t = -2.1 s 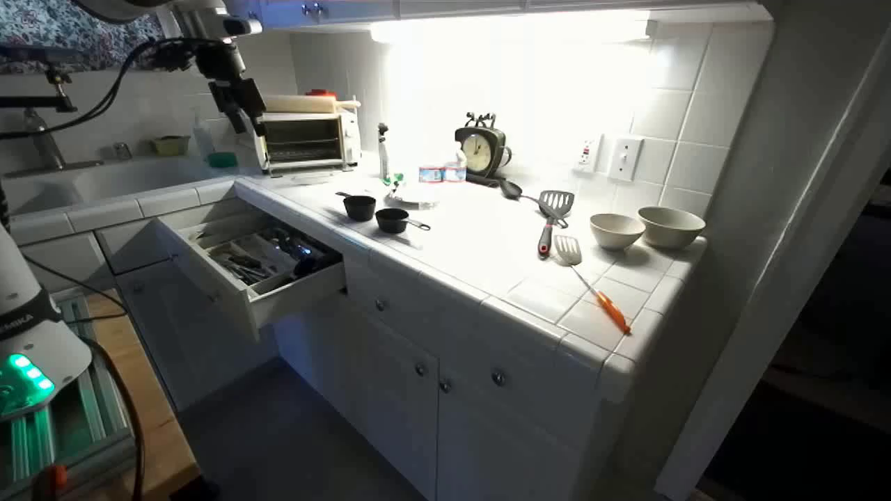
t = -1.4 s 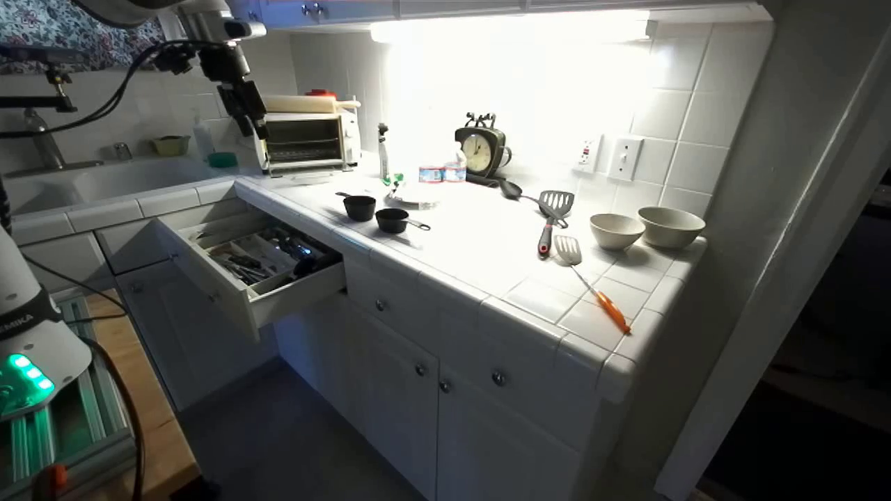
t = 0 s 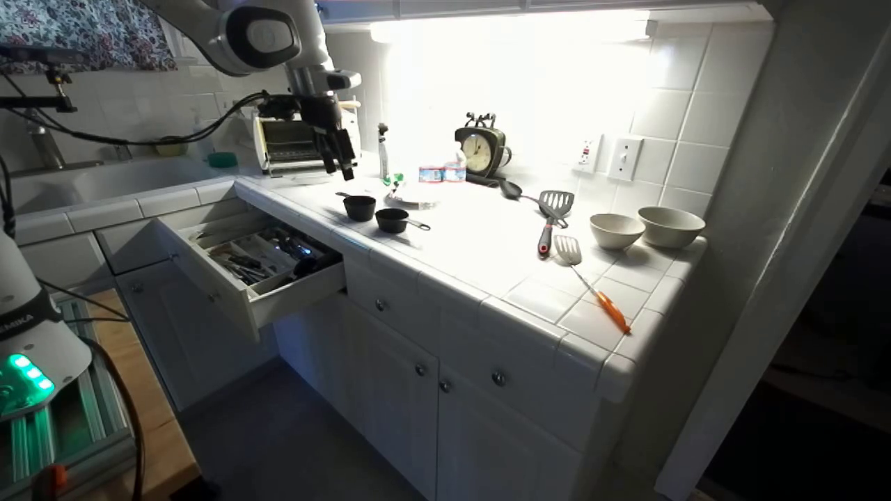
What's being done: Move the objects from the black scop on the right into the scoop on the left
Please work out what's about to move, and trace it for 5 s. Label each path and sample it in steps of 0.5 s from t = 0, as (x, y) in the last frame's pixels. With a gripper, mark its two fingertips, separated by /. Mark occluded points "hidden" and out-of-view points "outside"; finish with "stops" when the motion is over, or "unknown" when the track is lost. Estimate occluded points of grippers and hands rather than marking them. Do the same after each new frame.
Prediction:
gripper: (350, 180)/(334, 173) (355, 182)/(340, 175) (353, 195)/(349, 186) (372, 208)/(372, 196) (387, 216)/(392, 201) (395, 215)/(402, 198) (403, 219)/(409, 202) (404, 225)/(412, 209) (404, 224)/(415, 209) (401, 226)/(414, 211) (403, 230)/(413, 219)

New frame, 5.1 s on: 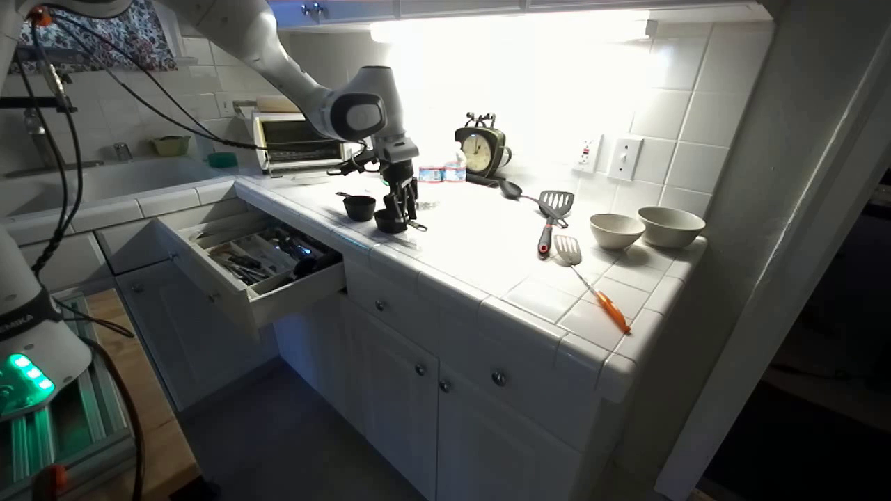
black measuring scoop: (395, 221) (394, 221) (393, 221) (393, 221) (392, 209) (392, 198) (391, 189) (389, 185) (388, 183) (383, 182) (381, 181)
gripper: (404, 230)/(413, 220) (406, 229)/(413, 222) (409, 228)/(413, 224) (410, 228)/(414, 224) (413, 222)/(416, 218) (412, 204)/(416, 201) (412, 189)/(414, 185) (410, 184)/(411, 181) (409, 179)/(410, 176) (403, 177)/(404, 175) (400, 176)/(401, 174)

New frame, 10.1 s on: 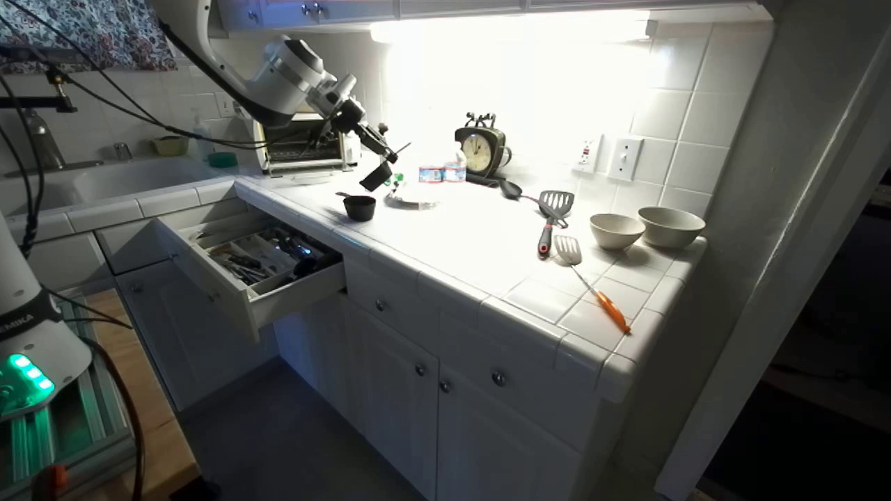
black measuring scoop: (380, 173) (381, 169) (381, 168) (382, 166) (382, 165) (381, 164) (380, 162) (379, 161) (380, 159) stops
gripper: (396, 160)/(396, 159) (396, 156)/(397, 154) (396, 156)/(397, 154) (398, 154)/(398, 152) (398, 152)/(398, 150) (395, 150)/(395, 148) (392, 148)/(392, 146) (392, 147)/(393, 145) (393, 145)/(394, 143) (393, 142)/(393, 140) (392, 137)/(392, 135)

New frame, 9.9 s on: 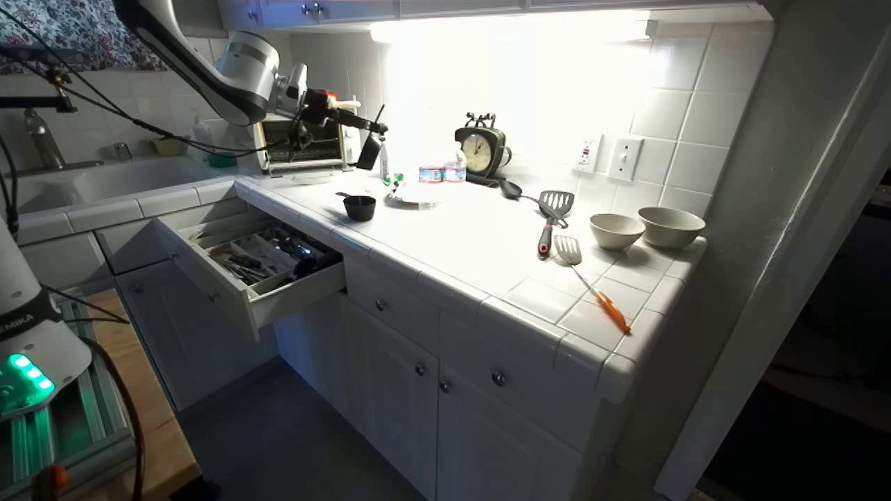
gripper: (379, 128)/(378, 128) (376, 129)/(376, 129) (374, 127)/(374, 127) (374, 123)/(373, 123) (373, 120)/(373, 120) (373, 119)/(372, 119) (372, 119)/(372, 119) stops

